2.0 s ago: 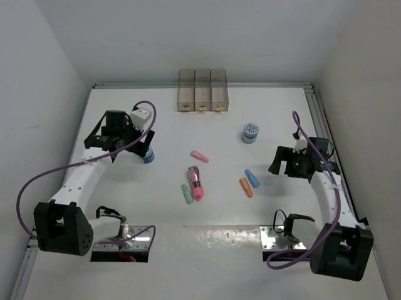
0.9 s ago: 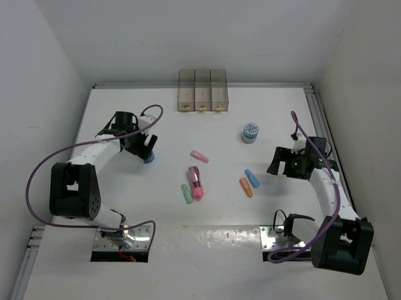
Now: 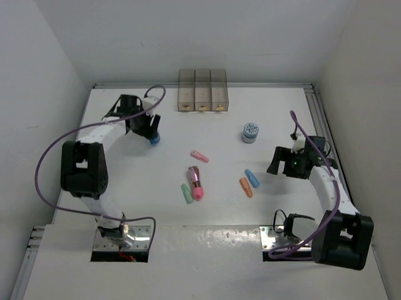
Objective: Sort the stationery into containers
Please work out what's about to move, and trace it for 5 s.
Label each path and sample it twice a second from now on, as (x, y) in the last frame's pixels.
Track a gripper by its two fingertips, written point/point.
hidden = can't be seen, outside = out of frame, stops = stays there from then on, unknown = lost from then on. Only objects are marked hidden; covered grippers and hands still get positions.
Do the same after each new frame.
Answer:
blue round jar with patterned lid: (153, 136) (182, 88) (187, 95) (185, 95) (185, 95) (185, 95) (185, 95) (185, 95) (185, 95) (186, 92) (188, 88)
robot's left gripper: (145, 129)/(157, 135) (174, 82)/(186, 88) (179, 88)/(191, 93) (176, 86)/(192, 93) (183, 79)/(183, 79) (186, 96)/(186, 96) (185, 104)/(185, 104) (185, 100)/(185, 100) (184, 98)/(184, 98) (184, 93)/(184, 93) (181, 85)/(190, 87)

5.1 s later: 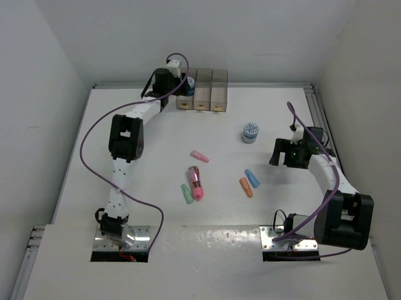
blue round jar with patterned lid: (250, 133) (250, 133) (248, 133) (242, 132) (234, 134) (231, 139) (231, 139) (231, 139) (225, 126) (213, 96) (193, 88)
robot's left gripper: (179, 84)/(189, 86) (128, 64)/(149, 67) (121, 112)/(141, 111) (122, 111)/(142, 110) (124, 112)/(142, 111) (122, 116)/(140, 114) (121, 121)/(139, 119) (121, 123)/(139, 121) (119, 123)/(137, 121) (119, 123)/(138, 121) (119, 121)/(136, 118)
robot's right gripper: (270, 162)/(289, 164) (254, 132)/(274, 131) (244, 124)/(263, 122) (243, 128)/(262, 127) (246, 133)/(264, 131) (234, 131)/(251, 126) (228, 142)/(244, 134) (225, 141)/(240, 133) (224, 135)/(234, 129) (208, 92)/(219, 86) (189, 90)/(199, 85)

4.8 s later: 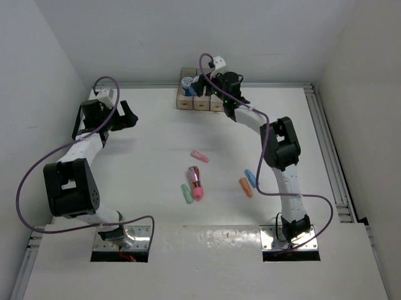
blue round jar with patterned lid: (197, 86) (186, 91) (185, 93) stops
large tube with pink cap: (195, 182) (195, 182) (195, 182) (195, 182) (195, 182) (195, 182) (195, 182) (195, 182) (199, 176) (204, 156) (211, 86)
robot's left gripper: (119, 121)/(137, 118) (116, 122)/(133, 118) (115, 124)/(132, 121) (116, 127)/(133, 123) (112, 120)/(131, 118) (120, 132)/(139, 135) (116, 141)/(136, 145) (115, 144)/(136, 146) (116, 143)/(136, 145) (117, 144)/(137, 146) (118, 139)/(138, 141)
robot's right gripper: (193, 83)/(204, 78) (182, 87)/(192, 82) (181, 86)/(191, 80) (181, 90)/(192, 85) (187, 75)/(198, 70) (223, 132)/(229, 128) (201, 165)/(214, 158) (194, 184)/(209, 176) (197, 181)/(206, 176) (204, 171)/(211, 168) (207, 89)/(214, 87)

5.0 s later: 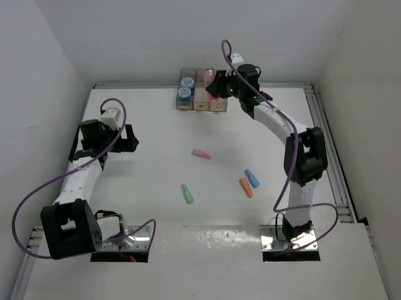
large tube with pink cap: (211, 85) (203, 87) (205, 77) (202, 93) stops
small pink highlighter: (201, 154) (201, 154) (201, 154) (201, 154) (201, 154) (201, 154) (201, 154) (201, 153) (215, 96) (219, 86) (220, 91)
robot's left gripper: (118, 140)/(138, 141) (118, 145)/(138, 147) (119, 147)/(138, 148) (118, 148)/(137, 149) (115, 138)/(135, 140) (114, 139)/(135, 142) (114, 141)/(134, 144) (114, 141)/(135, 144) (116, 142)/(136, 144) (119, 145)/(138, 145) (119, 143)/(138, 144)
robot's right gripper: (207, 89)/(214, 87) (201, 89)/(208, 88) (202, 78)/(209, 78) (199, 83)/(213, 82) (210, 86)/(215, 82) (211, 163)/(215, 157) (206, 158)/(211, 151) (205, 155)/(207, 153) (212, 108)/(214, 107) (222, 87)/(225, 87) (214, 91)/(226, 90)

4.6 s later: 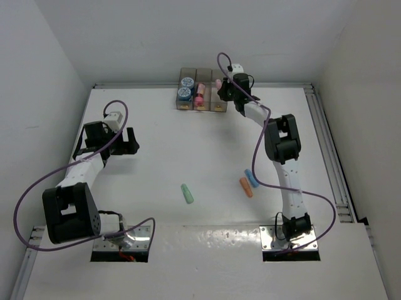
small pink highlighter: (220, 88) (219, 92) (219, 97) stops
small blue highlighter: (252, 178) (252, 178) (252, 178) (252, 178) (247, 169) (240, 154) (228, 156) (215, 165) (212, 171) (209, 177) (209, 169)
robot's left gripper: (120, 145)/(138, 146) (119, 139)/(138, 140) (115, 130)/(135, 133) (114, 131)/(135, 136) (115, 134)/(135, 138) (135, 135)/(151, 144) (177, 137)/(180, 150) (194, 150)/(193, 159) (201, 161)/(196, 174) (205, 169)/(199, 181) (206, 177)/(203, 182)
robot's right gripper: (220, 92)/(223, 92) (218, 93)/(227, 92) (248, 158)/(252, 156) (251, 178)/(259, 173) (251, 180)/(254, 177) (246, 164)/(249, 161) (220, 146)/(221, 142) (216, 167)/(215, 163) (213, 176)/(211, 171) (211, 181)/(208, 177) (211, 183)/(208, 179)

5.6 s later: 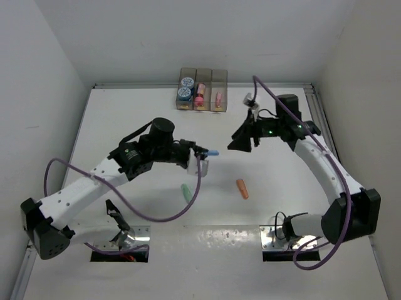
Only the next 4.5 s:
small blue highlighter: (209, 153) hidden hidden hidden (220, 102) stops
small orange highlighter: (242, 189) (242, 189) (242, 189) (242, 189) (242, 189) (242, 188) (241, 183) (235, 157) (230, 155) (226, 154)
robot's left gripper: (208, 151)/(207, 155) (207, 94)/(209, 97) (211, 75)/(212, 77) (218, 85)/(220, 88) (210, 76)/(220, 87) (150, 79)/(168, 90) (147, 109)/(163, 121) (177, 136)/(182, 152) (212, 159)/(207, 173) (225, 157)/(218, 170)
robot's right gripper: (227, 147)/(230, 138) (247, 159)/(256, 156) (249, 162)/(258, 159) (249, 164)/(259, 162) (244, 182)/(253, 179) (241, 185)/(252, 181) (239, 184)/(247, 182) (230, 144)/(234, 144) (225, 144)/(229, 145) (223, 148)/(226, 149)

